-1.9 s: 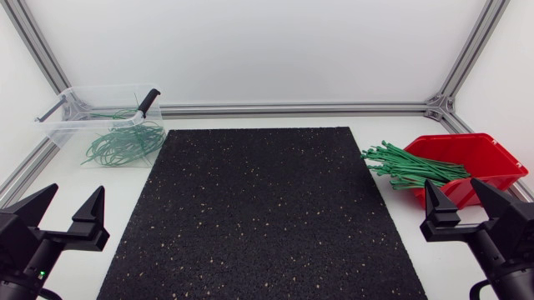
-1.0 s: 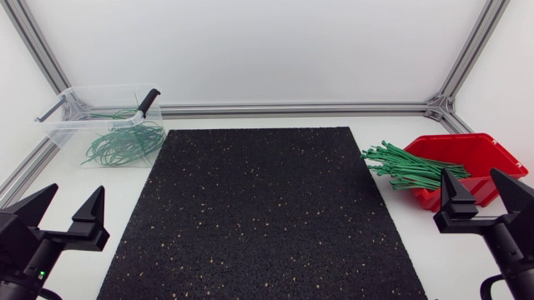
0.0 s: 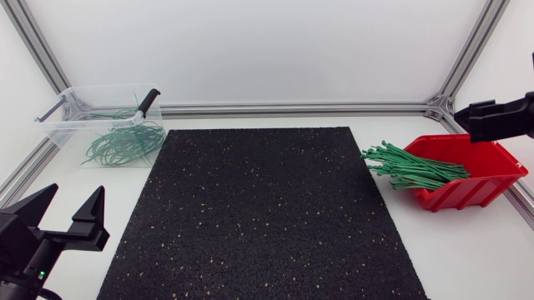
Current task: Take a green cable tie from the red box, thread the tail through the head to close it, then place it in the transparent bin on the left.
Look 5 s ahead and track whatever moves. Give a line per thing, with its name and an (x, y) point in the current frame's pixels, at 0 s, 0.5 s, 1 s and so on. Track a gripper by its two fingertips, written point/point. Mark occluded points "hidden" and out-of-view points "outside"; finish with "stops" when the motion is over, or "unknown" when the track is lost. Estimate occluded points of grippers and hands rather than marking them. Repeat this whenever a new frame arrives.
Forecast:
robot's right gripper: (449, 117)/(500, 108) (429, 157)/(459, 131) (424, 202)/(426, 164) (419, 216)/(408, 181) (413, 192)/(401, 165) (406, 191)/(395, 166) (401, 197)/(391, 175) (396, 196)/(388, 180) (396, 194)/(391, 182) (395, 189)/(392, 182) (394, 188)/(392, 185)

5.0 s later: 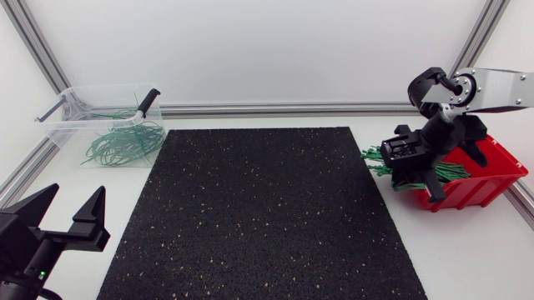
robot's right gripper: (394, 188)/(392, 185) (392, 184)/(392, 182) (396, 145)/(396, 143) (404, 163)/(401, 153) (411, 184)/(401, 152) (413, 208)/(399, 172) (402, 203)/(392, 179) (394, 200)/(389, 186) (394, 196)/(391, 189) (393, 191)/(392, 188) (396, 173)/(395, 171)

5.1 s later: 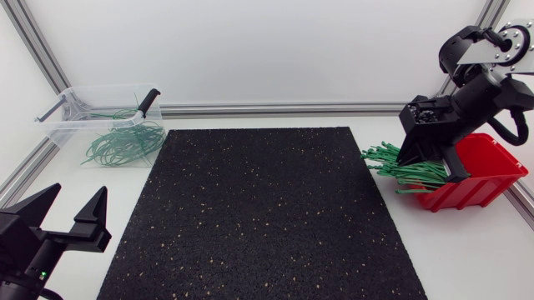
green cable tie: (426, 171) (404, 147) (383, 123) (354, 117) (314, 140) (296, 165) (310, 189) (315, 195) (308, 193) (300, 191) (292, 190)
robot's left gripper: (62, 185)/(111, 189) (65, 185)/(113, 189) (66, 185)/(115, 189) (68, 184)/(116, 190) (69, 184)/(117, 190) (78, 184)/(125, 192) (76, 184)/(123, 191) (79, 185)/(125, 192) (84, 181)/(126, 190) (126, 169)/(156, 180) (151, 159)/(177, 171)
robot's right gripper: (397, 167)/(396, 165) (386, 131)/(386, 128) (357, 79)/(357, 76) (325, 48)/(327, 45) (273, 90)/(275, 87) (272, 93)/(273, 91) (279, 118)/(278, 116) (283, 123)/(281, 121) (279, 124)/(277, 122) (271, 125)/(269, 124) (264, 133)/(263, 131)

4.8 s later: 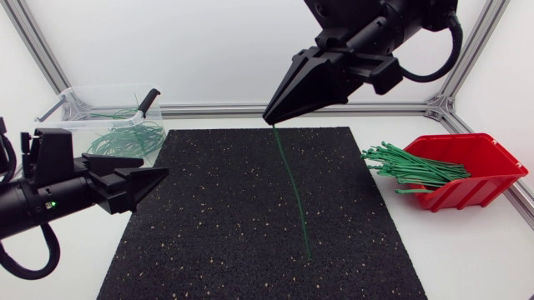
green cable tie: (296, 190) (286, 191) (275, 191) (264, 190) (248, 182) (242, 178) (246, 176) (249, 175) (243, 177) (239, 177) (237, 173)
robot's left gripper: (145, 162)/(171, 173) (165, 155)/(188, 175) (194, 155)/(204, 182) (209, 140)/(211, 174) (220, 134)/(216, 168) (226, 137)/(221, 164) (225, 141)/(222, 158) (223, 144)/(221, 152) (221, 146)/(221, 147) (221, 146)/(221, 146) (221, 131)/(221, 131)
robot's right gripper: (263, 124)/(262, 123) (255, 142)/(254, 140) (231, 153)/(230, 152) (218, 148)/(217, 147) (202, 139)/(201, 138) (201, 136)/(200, 134) (203, 134)/(202, 133) (204, 136)/(203, 134) (205, 137)/(203, 135) (216, 131)/(211, 123) (235, 131)/(231, 113)

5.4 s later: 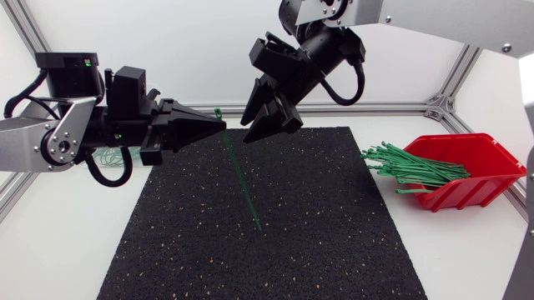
green cable tie: (239, 169) (240, 170) (240, 158) (239, 157) (236, 157) (235, 156) (235, 157) (235, 159) stops
robot's left gripper: (227, 128)/(227, 128) (230, 128)/(230, 128) (229, 117)/(229, 117) (227, 116)/(227, 116) (223, 113)/(223, 113) (223, 114)/(223, 114) (223, 114)/(223, 114) (223, 113)/(223, 113) (222, 109)/(223, 111) stops
robot's right gripper: (241, 144)/(239, 125) (236, 142)/(235, 130) (228, 141)/(228, 134) (223, 125)/(224, 120) (218, 124)/(219, 120) (220, 122)/(222, 118) (216, 127)/(217, 124) (215, 128)/(215, 127) (213, 123)/(213, 123) (215, 120)/(215, 120) (215, 117)/(215, 117)

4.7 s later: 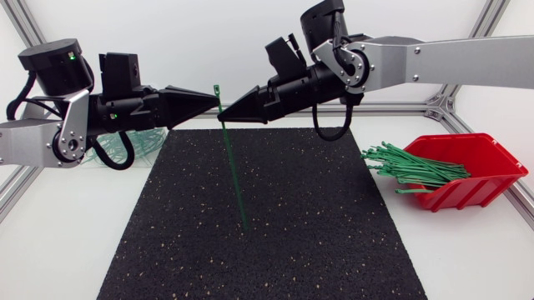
green cable tie: (231, 158) (230, 157) (230, 156) (229, 159) (228, 160) (228, 160) (228, 161) (222, 155) (218, 155) stops
robot's left gripper: (220, 101)/(221, 103) (222, 103)/(222, 105) (220, 102)/(221, 103) (219, 102)/(220, 103) (221, 102)/(221, 103) (221, 102)/(221, 102) (222, 104)/(222, 104) (219, 100)/(219, 100) (215, 101)/(215, 100) (221, 82)/(221, 82) (224, 90)/(224, 90)
robot's right gripper: (215, 118)/(215, 118) (215, 116)/(215, 116) (214, 115)/(214, 115) (214, 119)/(214, 119) (213, 119)/(213, 119) (212, 120)/(212, 120) (212, 120)/(212, 120) (218, 127)/(220, 124) (242, 145)/(247, 134) (258, 175)/(267, 146) (262, 174)/(269, 137)

